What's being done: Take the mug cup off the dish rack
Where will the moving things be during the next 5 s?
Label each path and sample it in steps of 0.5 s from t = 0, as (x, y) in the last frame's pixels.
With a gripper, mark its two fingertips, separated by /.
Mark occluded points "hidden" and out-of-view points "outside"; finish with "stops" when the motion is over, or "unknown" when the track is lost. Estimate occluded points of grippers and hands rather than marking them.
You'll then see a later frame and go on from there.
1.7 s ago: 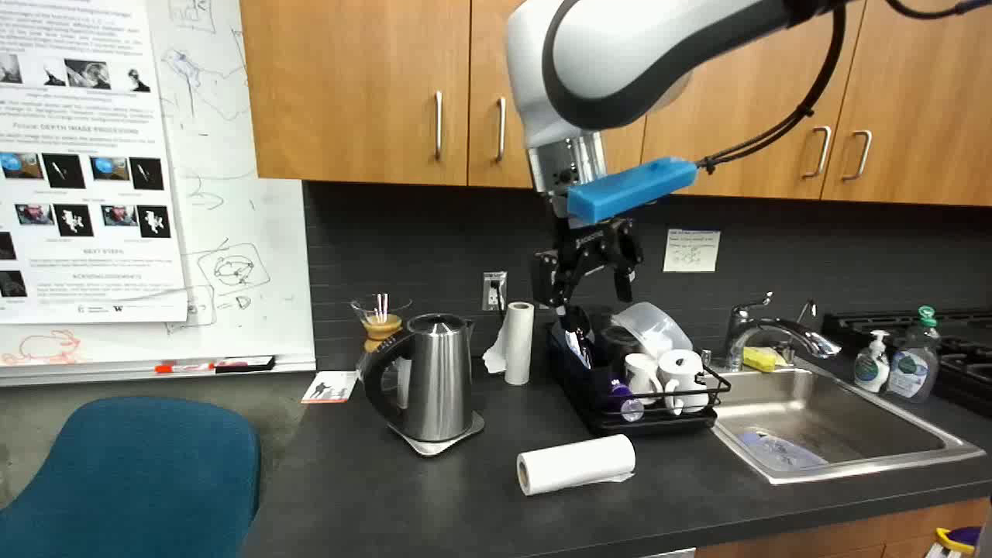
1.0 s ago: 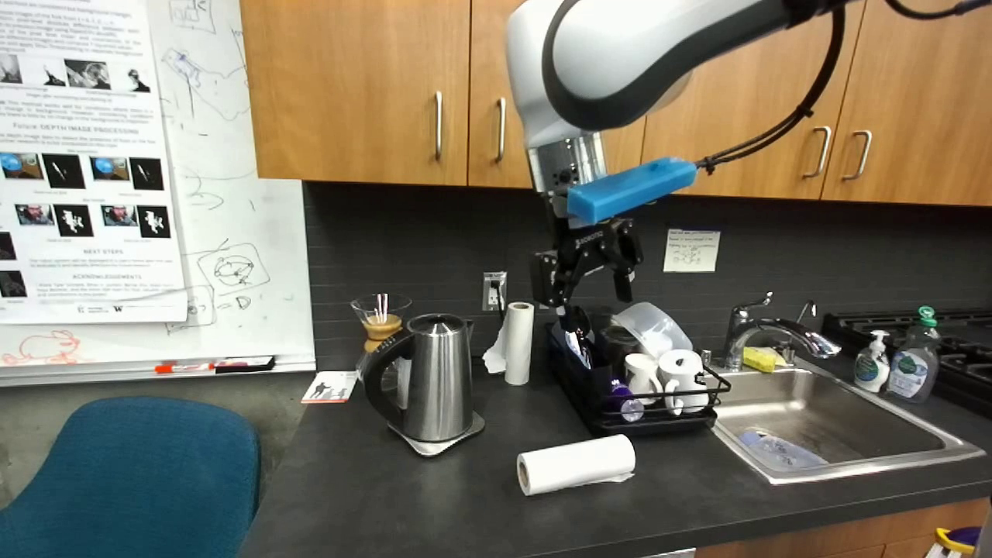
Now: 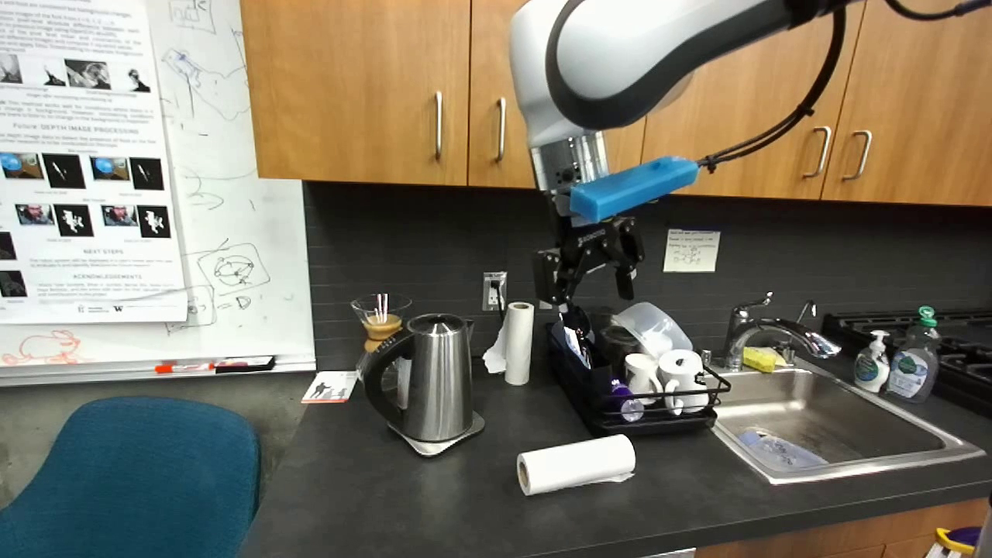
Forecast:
gripper: (623, 301)/(572, 327) (640, 305)/(593, 334) (649, 336)/(605, 367) (649, 347)/(604, 376) (665, 356)/(620, 384) (664, 357)/(620, 385) (624, 364)/(577, 389) (630, 378)/(584, 402) (665, 382)/(619, 405) (675, 378)/(632, 402) (674, 364)/(633, 387)

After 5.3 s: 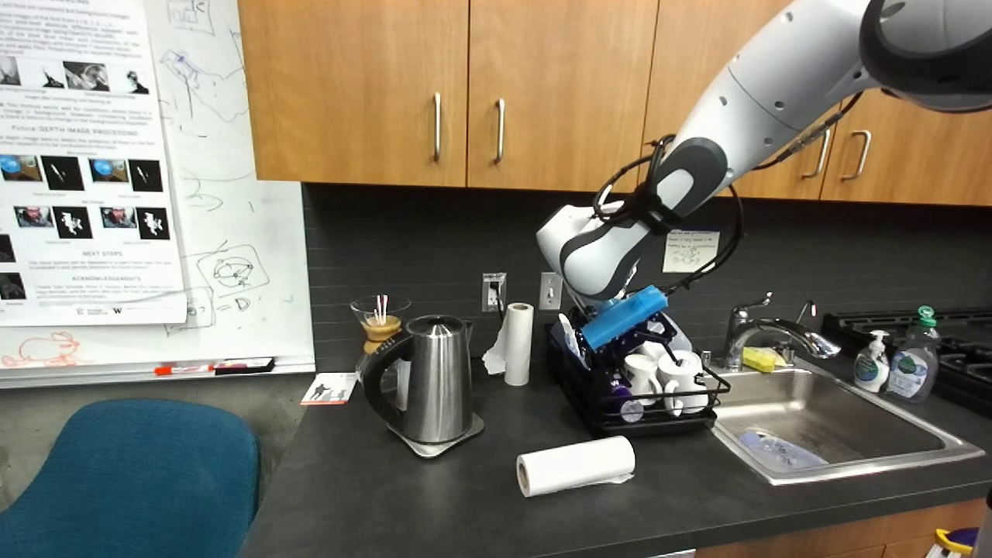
gripper: (672, 361)/(632, 384) (669, 360)/(629, 384) (669, 360)/(629, 384) (669, 360)/(629, 384) (656, 354)/(617, 376) (656, 358)/(618, 381) (666, 359)/(627, 380) (664, 343)/(627, 364) (664, 339)/(626, 361) (671, 343)/(634, 365) (691, 355)/(655, 378)

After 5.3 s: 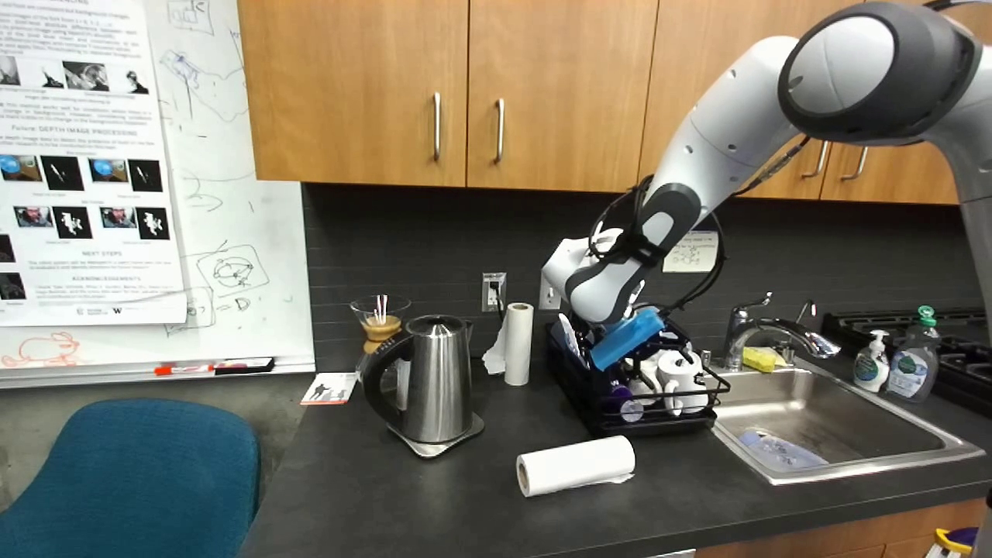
gripper: (691, 363)/(655, 386) (691, 366)/(655, 388) (695, 369)/(659, 391) (694, 370)/(658, 391) (690, 374)/(655, 395) (703, 377)/(667, 396) (716, 386)/(681, 404) (707, 394)/(689, 403) (707, 394)/(698, 398) (711, 392)/(692, 400) (712, 390)/(689, 401)

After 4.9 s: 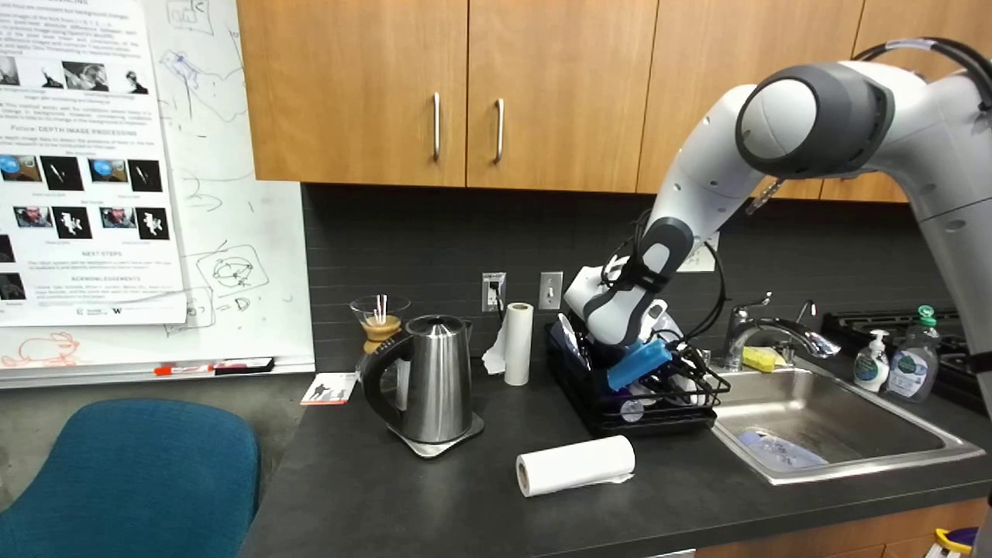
white mug with black print: (682, 381) (682, 381) (682, 381) (682, 381) (682, 381) (682, 381) (683, 381) (686, 381) (691, 380) (699, 375) (708, 368)
gripper: (711, 391)/(691, 401) (716, 380)/(682, 396) (716, 379)/(682, 395) (716, 380)/(682, 396) (715, 383)/(680, 398) (718, 386)/(684, 401) (718, 389)/(695, 398) (718, 387)/(710, 390) (721, 382)/(715, 384) (733, 373)/(728, 374) (745, 366)/(740, 367)

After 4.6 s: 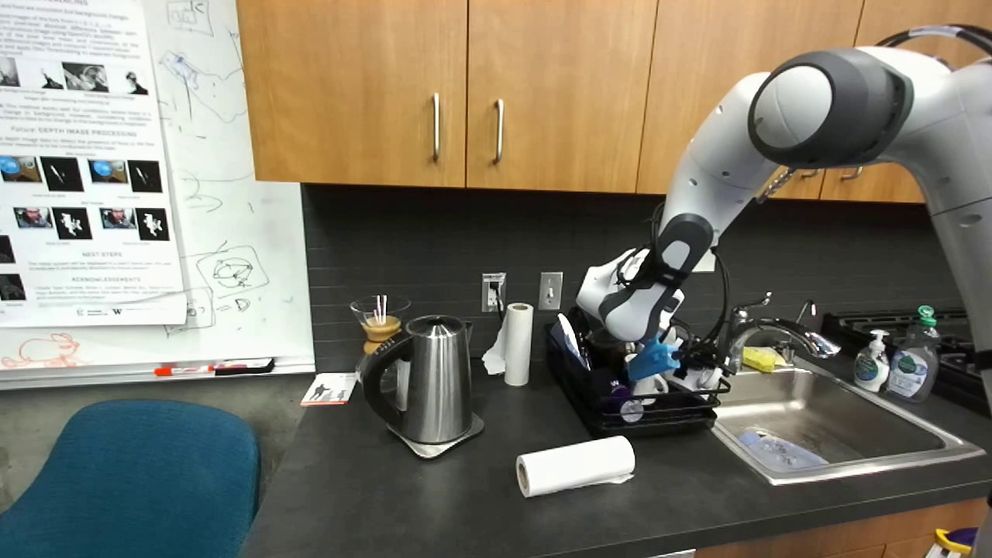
white mug with black print: (701, 374) (709, 366) (717, 361) (725, 355) (722, 355) (709, 355) (704, 357) (701, 363) (674, 385) (655, 408) (649, 428)
gripper: (736, 371)/(731, 373) (746, 364)/(742, 365) (749, 354)/(745, 355) (754, 346)/(750, 348) (746, 343)/(742, 345) (734, 338)/(730, 340) (727, 341)/(723, 344) (726, 344)/(722, 347) (708, 358)/(705, 361) (674, 395)/(670, 397) (675, 406)/(670, 408)

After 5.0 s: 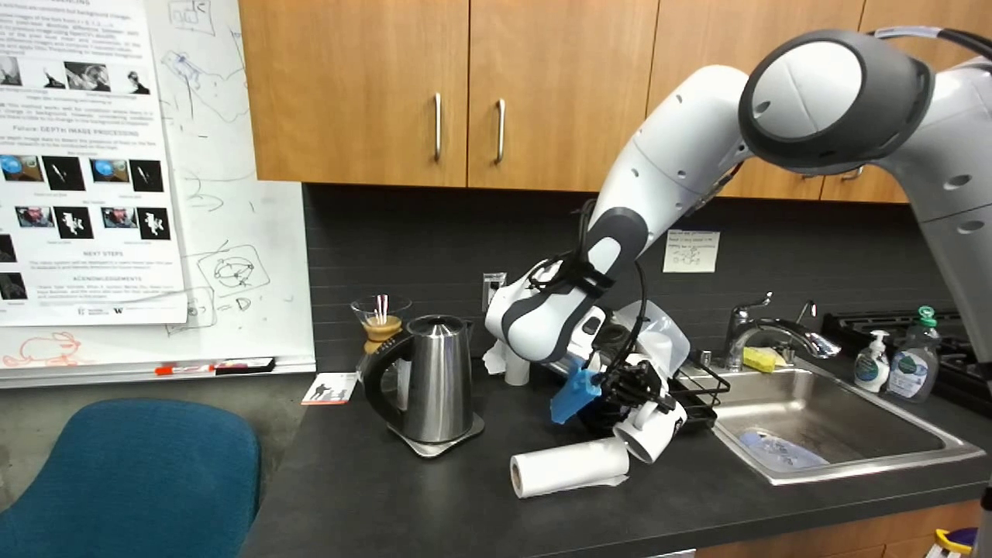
white mug with black print: (649, 428) (652, 433) (655, 439) (658, 444) (661, 448) (663, 450) (659, 447) stops
gripper: (675, 406)/(670, 408) (677, 416)/(672, 418) (683, 420)/(678, 422) (687, 418)/(682, 421) (690, 417)/(685, 421) (693, 415)/(678, 426) (704, 404)/(677, 425) (693, 393)/(662, 415) (681, 382)/(649, 404) (680, 380)/(647, 402) (663, 358)/(631, 369)

